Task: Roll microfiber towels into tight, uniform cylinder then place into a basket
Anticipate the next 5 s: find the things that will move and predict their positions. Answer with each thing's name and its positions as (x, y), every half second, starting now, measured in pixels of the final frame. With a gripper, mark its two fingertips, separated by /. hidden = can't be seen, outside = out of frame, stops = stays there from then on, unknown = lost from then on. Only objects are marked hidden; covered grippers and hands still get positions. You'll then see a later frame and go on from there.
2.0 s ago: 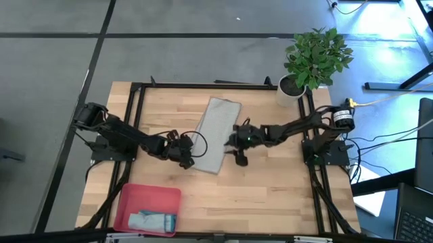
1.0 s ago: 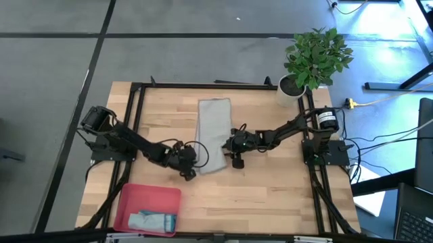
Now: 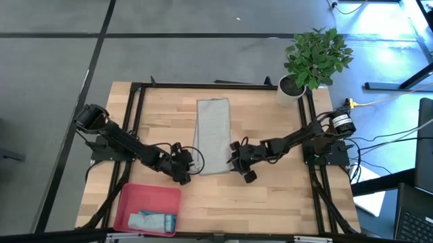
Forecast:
gray microfiber towel: (212, 136) (212, 136) (212, 137) (211, 130) (212, 124) (212, 118) (213, 113) (213, 113) (212, 117) (209, 133) (208, 136)
robot's right gripper: (230, 170)/(227, 164) (228, 172)/(225, 165) (225, 167)/(225, 167) (216, 144)/(216, 144) (217, 113)/(217, 113) (222, 98)/(223, 98) (223, 98)/(224, 94) (223, 111)/(225, 105) (225, 127)/(226, 122) (224, 151)/(223, 145) (222, 149)/(222, 144)

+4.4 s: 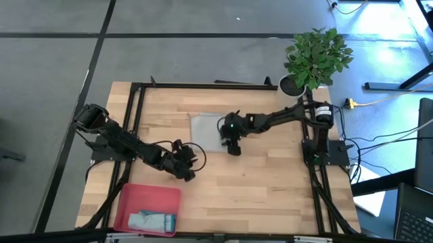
robot's right gripper: (224, 147)/(224, 141) (222, 150)/(222, 144) (226, 145)/(226, 139) (234, 152)/(233, 145) (235, 155)/(234, 149) (231, 161)/(229, 154) (230, 161)/(228, 154) (227, 163)/(225, 156) (225, 158)/(223, 152) stops

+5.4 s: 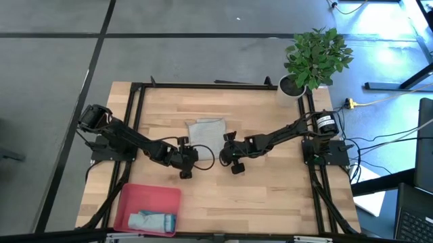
robot's left gripper: (196, 154)/(197, 160) (195, 155)/(196, 161) (195, 160)/(195, 161) (196, 166)/(196, 166) (193, 162)/(193, 162) (194, 162)/(194, 162) (194, 161)/(194, 161) (192, 153)/(192, 153) (187, 147)/(187, 147) stops
robot's right gripper: (223, 155)/(223, 154) (223, 155)/(223, 154) (223, 155)/(223, 155) (225, 161)/(225, 160) (220, 152)/(220, 151) (218, 144)/(218, 143) (216, 144)/(216, 143) (217, 145)/(217, 144) (217, 144)/(216, 144) (216, 144)/(216, 140) (223, 146)/(222, 140)

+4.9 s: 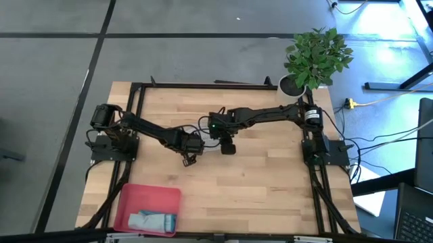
gray microfiber towel: (204, 138) (206, 141) (207, 147) (207, 156) stops
robot's left gripper: (188, 148)/(188, 148) (190, 151)/(190, 151) (190, 158)/(190, 158) (188, 168)/(188, 168) (188, 168)/(188, 168) (189, 165)/(189, 166) (190, 160)/(190, 164) (195, 160)/(195, 164) (192, 174)/(192, 178) (189, 170)/(189, 174) (192, 167)/(192, 171)
robot's right gripper: (220, 144)/(220, 138) (231, 147)/(231, 141) (228, 161)/(227, 155) (222, 167)/(221, 161) (218, 170)/(216, 164) stops

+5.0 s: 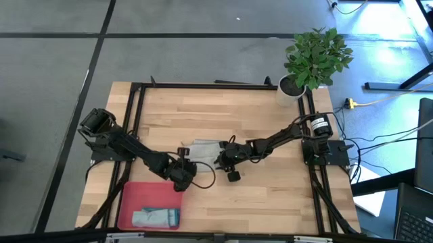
gray microfiber towel: (204, 156) (205, 142) stops
robot's left gripper: (192, 167)/(192, 171) (190, 155)/(190, 159) (188, 149)/(188, 153) (190, 147)/(190, 151) (190, 148)/(190, 152) (190, 150)/(190, 150) (190, 150)/(190, 150) (190, 150)/(190, 150) (190, 150)/(190, 150) (189, 151)/(189, 151) (190, 160)/(190, 160)
robot's right gripper: (216, 169)/(215, 163) (215, 154)/(215, 149) (215, 154)/(214, 148) (215, 154)/(214, 149) (215, 154)/(214, 149) (216, 151)/(215, 145) (218, 160)/(216, 154) (219, 161)/(216, 153) (218, 154)/(216, 148) (217, 151)/(217, 150) (217, 154)/(217, 153)

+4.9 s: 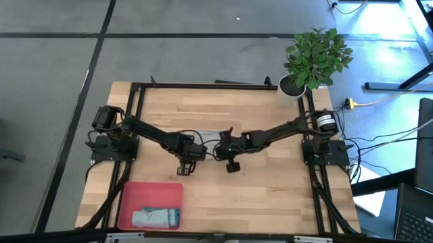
gray microfiber towel: (205, 143) (204, 141) (204, 140) (203, 139) (203, 139) (203, 139) (204, 138) (204, 136) stops
robot's left gripper: (190, 160)/(190, 160) (191, 160)/(191, 160) (192, 160)/(192, 160) (192, 160)/(192, 160) (192, 160)/(192, 160) (194, 159)/(194, 159) (192, 151)/(192, 151) (190, 143)/(190, 143) (193, 136)/(193, 136) stops
robot's right gripper: (218, 155)/(218, 154) (214, 142)/(214, 141) (212, 136)/(212, 135) (212, 135)/(212, 134) (212, 136)/(212, 135) (212, 136)/(212, 136) (212, 136)/(212, 135) (212, 136)/(212, 136) (213, 137)/(213, 136) (215, 133)/(215, 132) (221, 129)/(221, 128)

